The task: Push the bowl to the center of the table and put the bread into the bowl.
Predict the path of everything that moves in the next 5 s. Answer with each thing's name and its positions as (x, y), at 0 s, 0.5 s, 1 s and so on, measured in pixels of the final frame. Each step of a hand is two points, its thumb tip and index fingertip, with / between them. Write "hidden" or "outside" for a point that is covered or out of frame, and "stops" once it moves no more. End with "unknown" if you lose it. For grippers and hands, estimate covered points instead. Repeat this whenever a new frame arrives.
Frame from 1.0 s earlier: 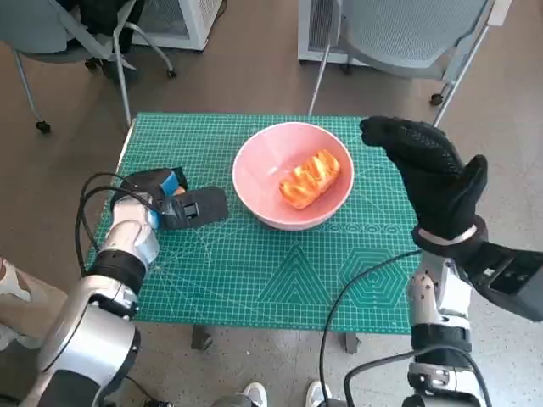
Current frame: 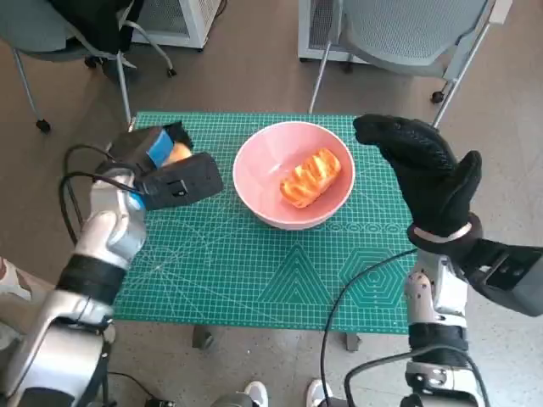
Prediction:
round bread bun: (173, 158) (197, 139) (226, 139) (257, 151) (288, 164) hidden hidden (270, 187) stops
left robot hand: (187, 167)/(189, 141) (207, 162)/(215, 114) (232, 165)/(246, 111) (258, 175)/(281, 124) (285, 185)/(316, 137) (293, 186)/(321, 120) (289, 180)/(303, 102) (273, 166)/(269, 84) (250, 166)/(247, 77) (232, 174)/(238, 78) (220, 179)/(231, 74)
right robot hand: (475, 153)/(356, 124) (473, 151)/(354, 123) (474, 152)/(355, 123) (478, 154)/(358, 124) (481, 156)/(361, 125) (480, 158)/(360, 125) (475, 159)/(357, 126) (473, 159)/(352, 125) (467, 152)/(340, 115) (463, 144)/(330, 100) (463, 137)/(326, 90)

